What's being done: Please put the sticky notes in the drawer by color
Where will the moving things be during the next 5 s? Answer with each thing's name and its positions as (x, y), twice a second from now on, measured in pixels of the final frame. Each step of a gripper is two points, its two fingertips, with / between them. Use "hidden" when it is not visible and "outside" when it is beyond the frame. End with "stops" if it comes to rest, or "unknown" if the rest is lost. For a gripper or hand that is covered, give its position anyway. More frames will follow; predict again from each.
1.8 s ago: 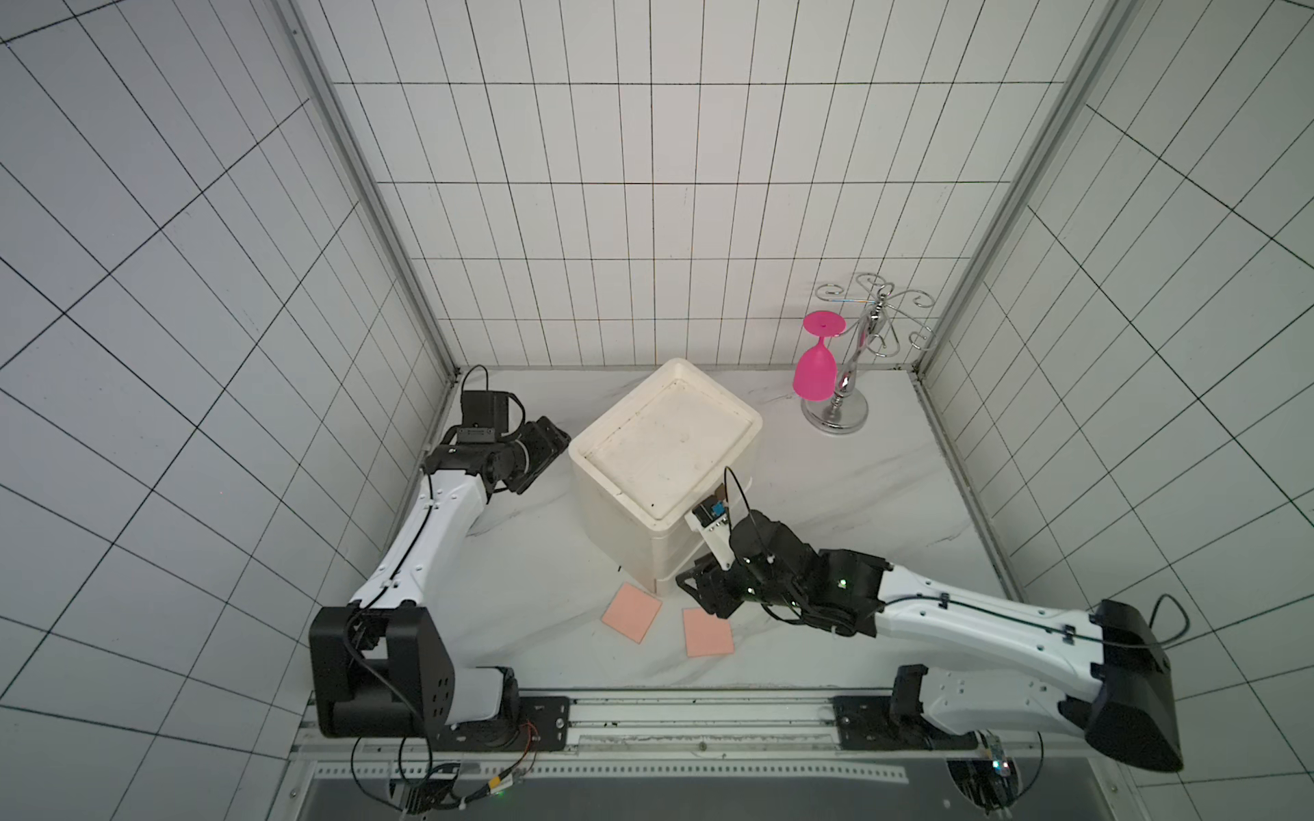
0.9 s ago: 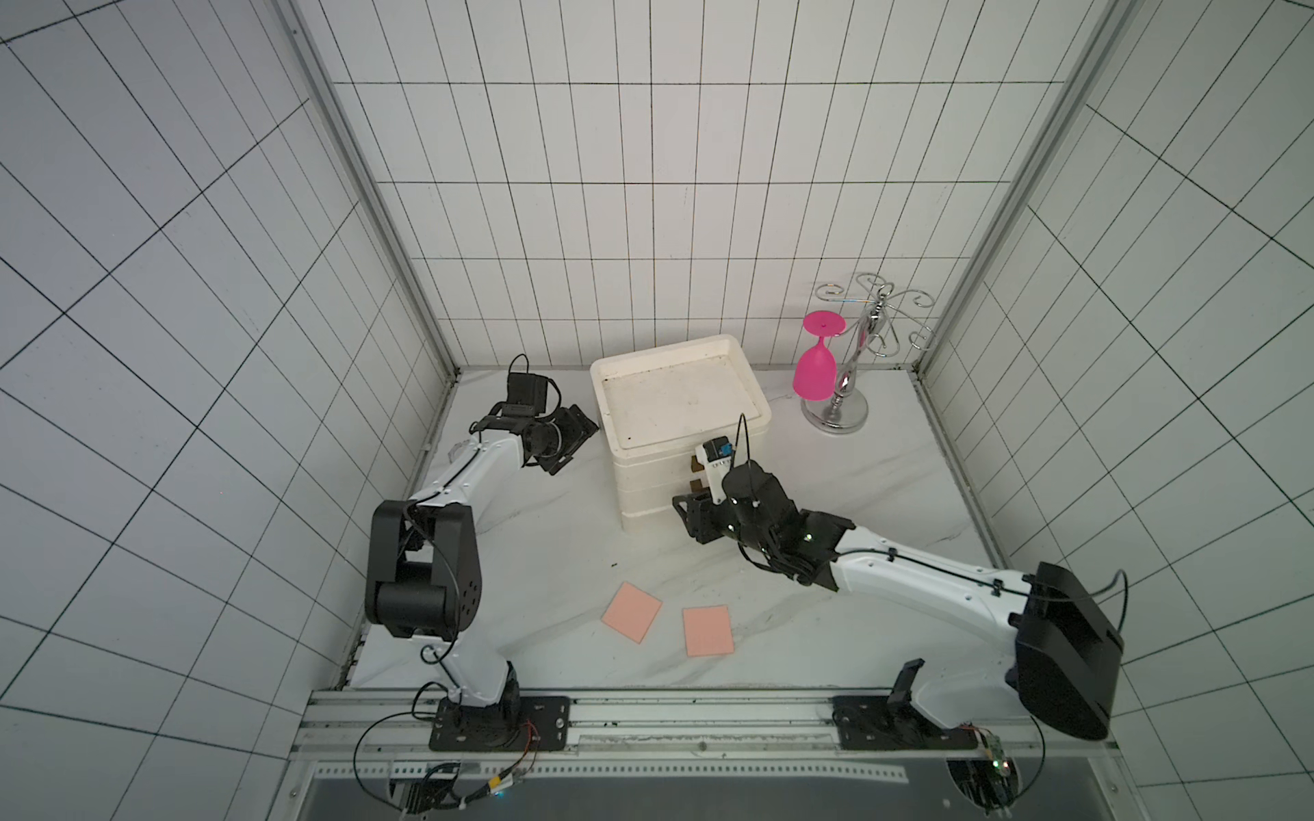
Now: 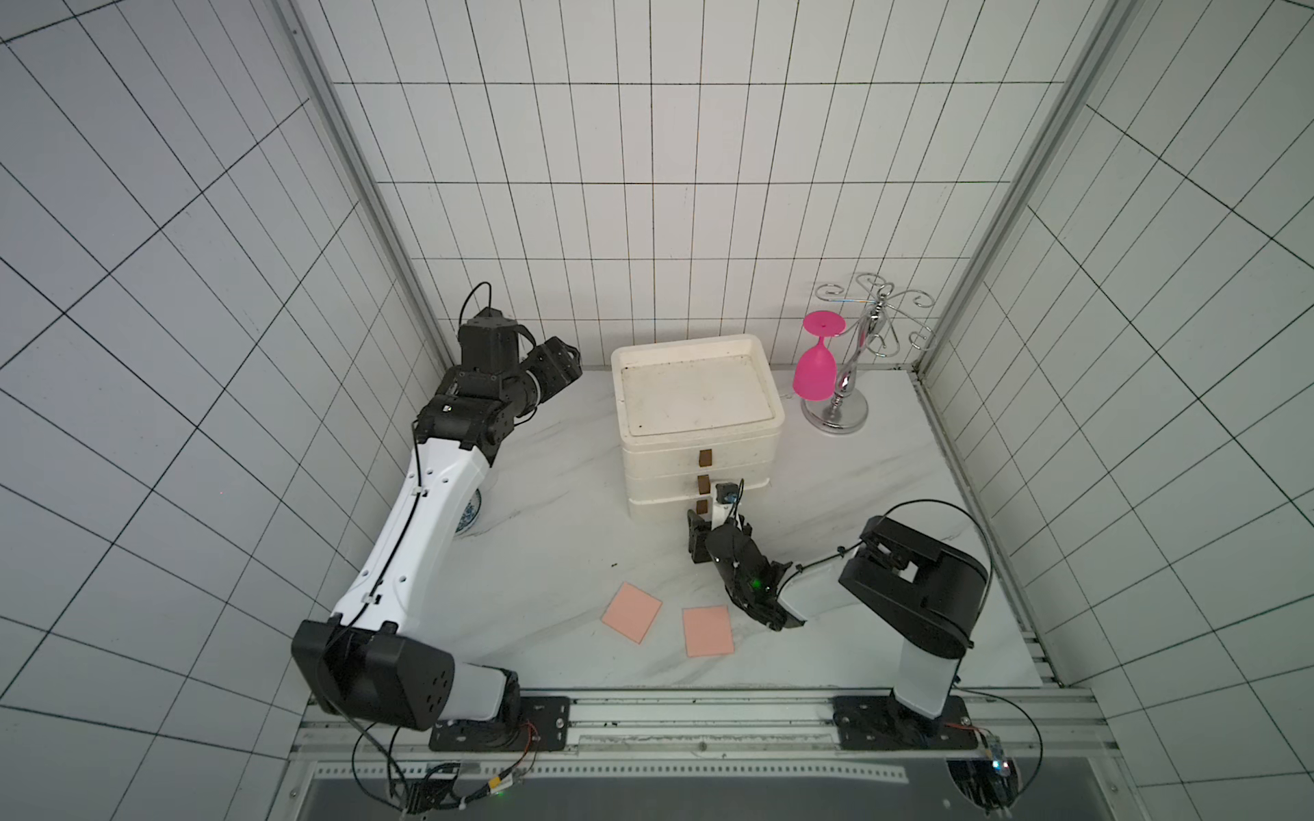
robot's left gripper: (545, 378)/(578, 353) (610, 388)/(650, 376) (614, 398)/(642, 392) stops
robot's right gripper: (689, 513)/(715, 510) (695, 503)/(714, 502) (701, 501)/(703, 501) (704, 534)/(706, 534) (709, 550)/(735, 549) (695, 513)/(720, 514) (690, 483)/(703, 483) (705, 491)/(715, 489) (711, 504)/(721, 503) (718, 541)/(743, 538) (702, 518)/(724, 515)

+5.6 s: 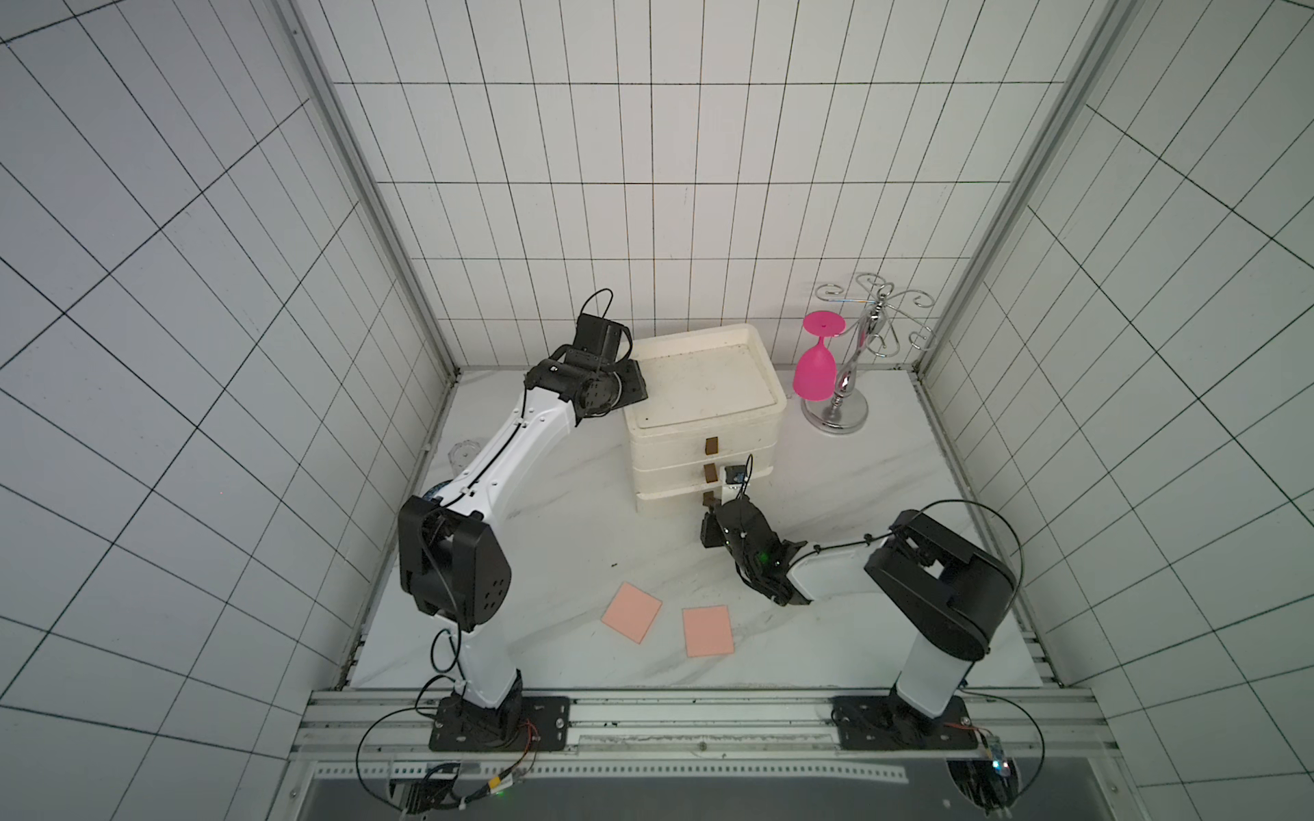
cream three-drawer cabinet: (702, 413) (702, 417) (702, 417) (702, 417) (703, 421) (704, 430) stops
pink sticky note pad: (708, 630) (708, 630) (708, 630) (708, 630) (708, 630) (708, 630) (708, 630) hidden hidden hidden (739, 573)
robot's left gripper: (621, 396)/(646, 387) (621, 395)/(646, 387) (621, 395)/(646, 387) (621, 396)/(646, 387) (621, 396)/(646, 388) (621, 396)/(646, 387) (627, 398)/(655, 388) (572, 428)/(607, 412) (540, 508)/(571, 486) (542, 527)/(573, 504) (601, 546)/(627, 528)
robot's right gripper: (711, 501)/(712, 501) (720, 532)/(721, 532) (714, 529)/(737, 528) (700, 519)/(720, 517) (707, 514)/(709, 514) (720, 548)/(722, 547) (726, 577)/(751, 573) (699, 638)/(744, 616) (689, 650)/(740, 631) (690, 647)/(731, 636) (716, 603)/(755, 591)

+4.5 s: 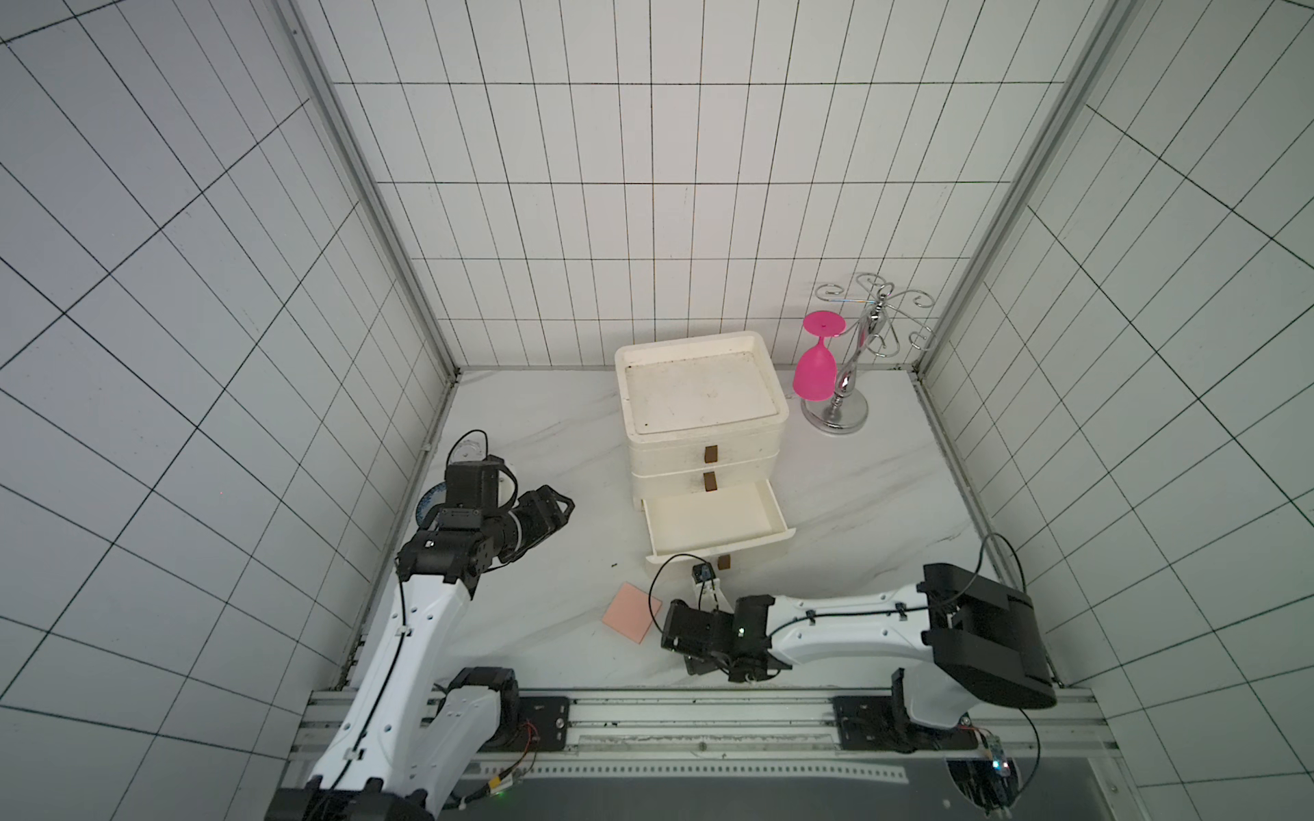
pink sticky note pad: hidden (739, 573) (747, 573) (737, 575) (736, 572) (727, 550) (721, 505) stops
robot's left gripper: (542, 527)/(573, 504) (601, 546)/(627, 528) (693, 570)/(711, 556) (710, 572)/(726, 560) (716, 567)/(721, 563) (681, 525)/(682, 523) (708, 497)/(710, 496) (698, 501)/(719, 492) (613, 551)/(645, 543) (587, 622)/(641, 621) (599, 609)/(651, 621)
robot's right gripper: (690, 647)/(731, 636) (716, 603)/(755, 591) (732, 599)/(766, 580) (725, 602)/(757, 581) (719, 601)/(750, 580) (753, 571)/(797, 555) (786, 570)/(831, 564) (785, 574)/(830, 568) (760, 578)/(805, 569) (732, 580)/(773, 569) (740, 582)/(781, 571)

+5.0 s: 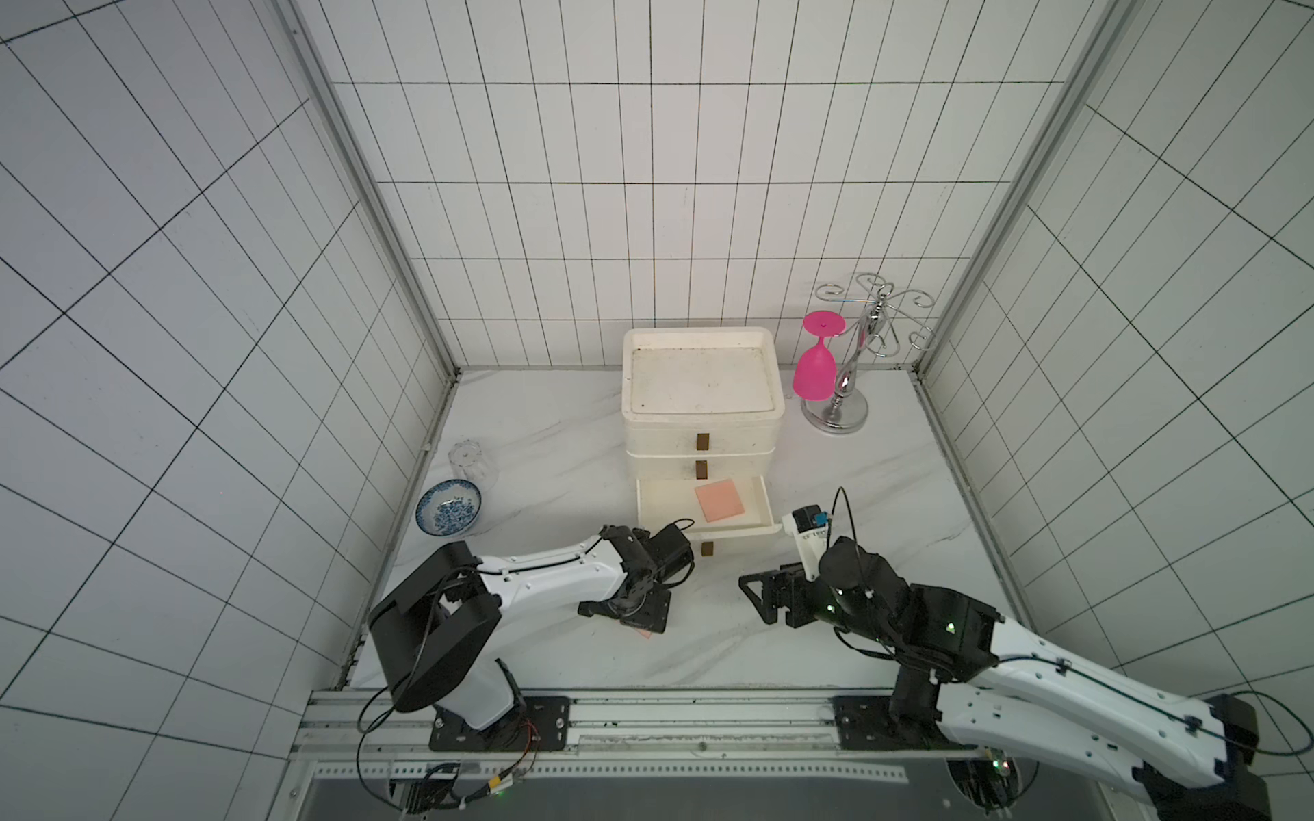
robot's left gripper: (599, 609)/(651, 621) (624, 604)/(675, 619) (634, 585)/(683, 606) (636, 586)/(682, 611) (649, 589)/(695, 613) (637, 595)/(686, 612) (595, 573)/(645, 563) (551, 573)/(589, 540) stops
robot's right gripper: (740, 582)/(781, 571) (740, 582)/(781, 572) (741, 583)/(781, 574) (744, 582)/(784, 573) (747, 583)/(788, 574) (748, 585)/(789, 576) (701, 634)/(746, 607) (635, 639)/(675, 602) (640, 639)/(680, 603) (643, 632)/(683, 596) (645, 633)/(675, 606)

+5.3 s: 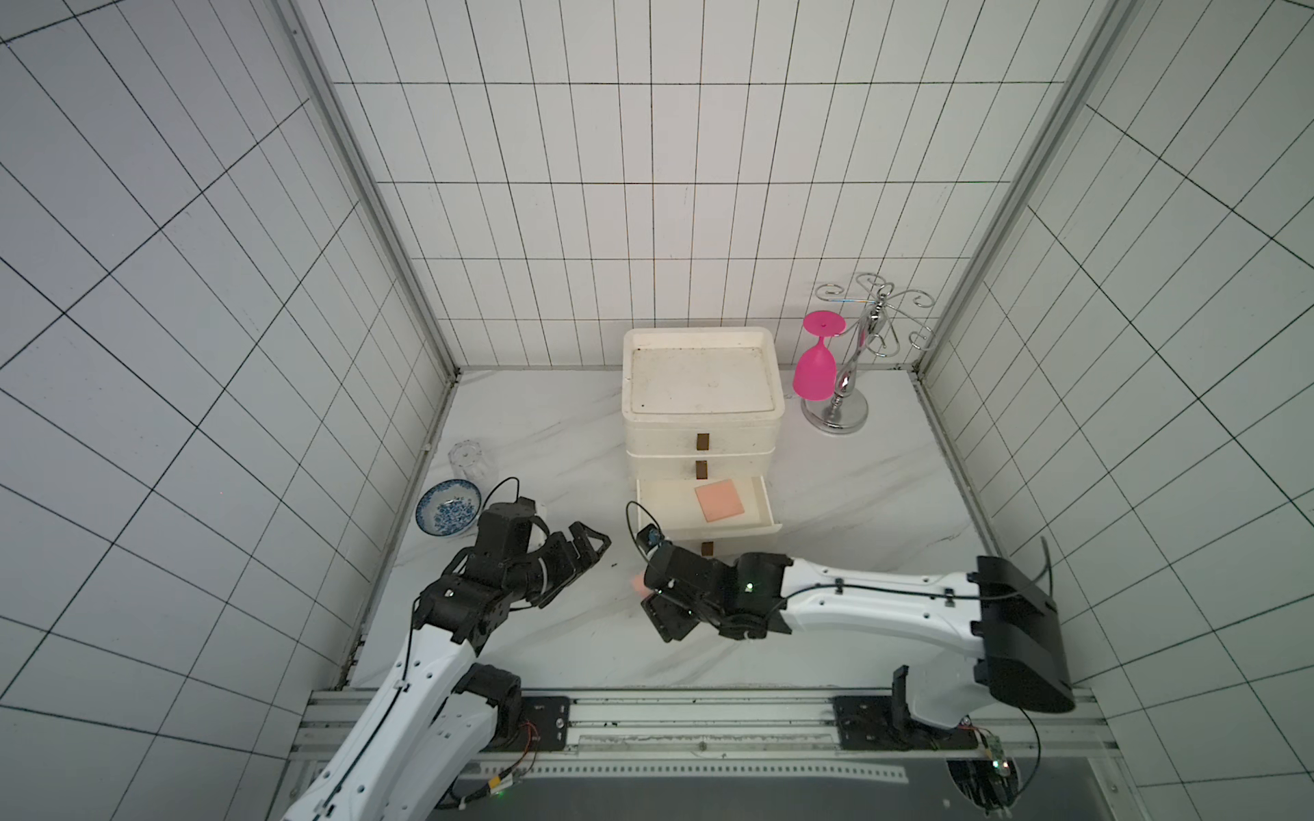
pink sticky note pad: (657, 587) (712, 522) (722, 529) (723, 532) (709, 516) (713, 515) (722, 516) (728, 511) stops
robot's left gripper: (574, 571)/(609, 541) (665, 542)/(678, 527) (703, 531)/(713, 521) (712, 521)/(713, 520) (652, 479)/(652, 477) (693, 498)/(694, 497) (687, 497)/(689, 492) (620, 499)/(640, 487) (618, 508)/(639, 496) (625, 446)/(648, 435) (685, 380)/(712, 374)
robot's right gripper: (648, 608)/(680, 580) (702, 546)/(737, 523) (711, 559)/(742, 534) (709, 560)/(741, 537) (755, 518)/(790, 514) (727, 508)/(733, 517) (734, 519)/(734, 520) (744, 508)/(746, 510) (729, 499)/(742, 506) (761, 510)/(778, 512) (732, 559)/(748, 557)

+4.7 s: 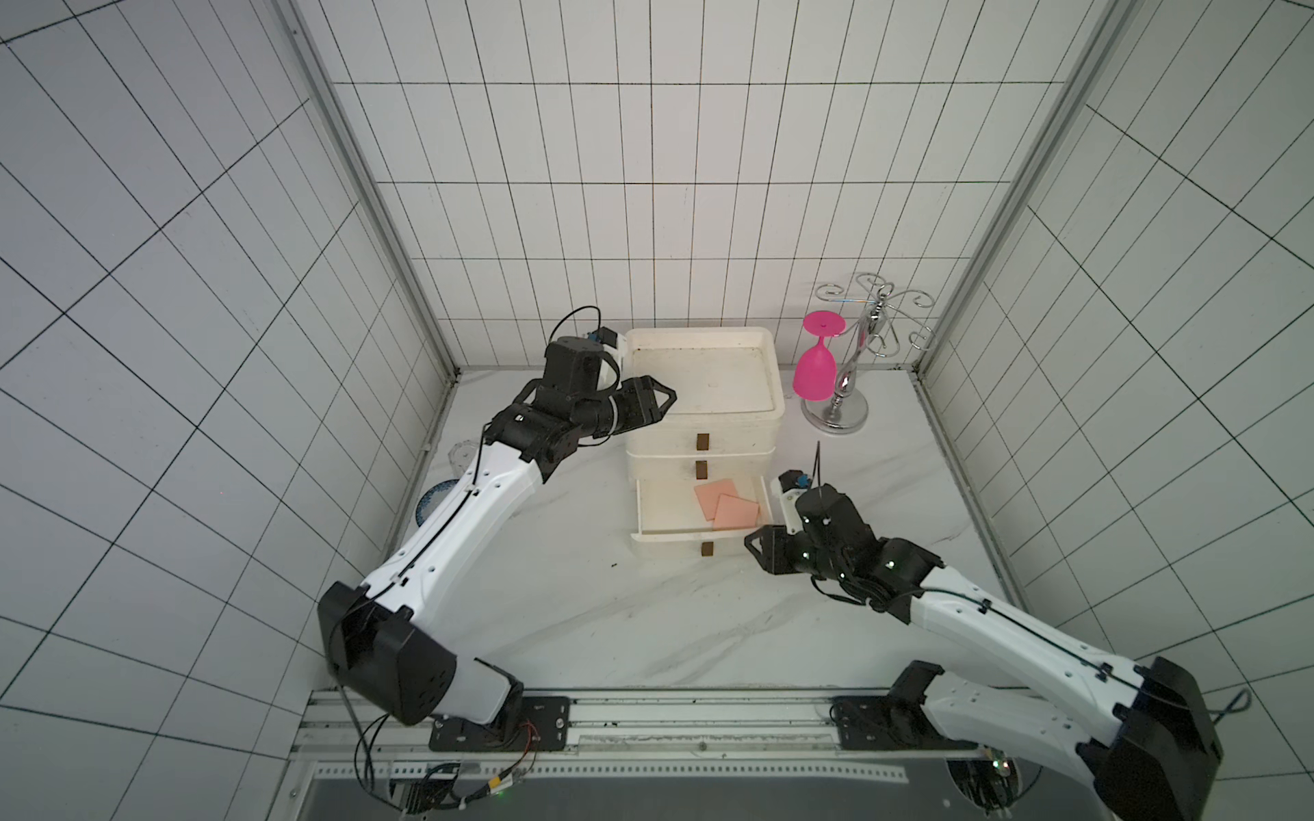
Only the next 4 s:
pink sticky note pad: (719, 501) (719, 501) (719, 491) (717, 472) hidden hidden hidden hidden hidden
pink sticky note pad: (737, 511) (737, 511) (736, 500) (733, 478) hidden hidden hidden hidden hidden
robot's left gripper: (649, 404)/(675, 396) (689, 386)/(716, 381) (686, 394)/(713, 391) (674, 396)/(699, 391) (671, 399)/(695, 393) (548, 435)/(584, 417) (471, 511)/(518, 483) (444, 521)/(491, 490) (484, 475)/(532, 461)
robot's right gripper: (745, 541)/(761, 540) (732, 550)/(747, 550) (708, 543)/(722, 544) (700, 499)/(713, 502) (701, 487)/(714, 490) (780, 454)/(818, 458) (891, 469)/(951, 489) (883, 486)/(937, 505) (863, 477)/(914, 488)

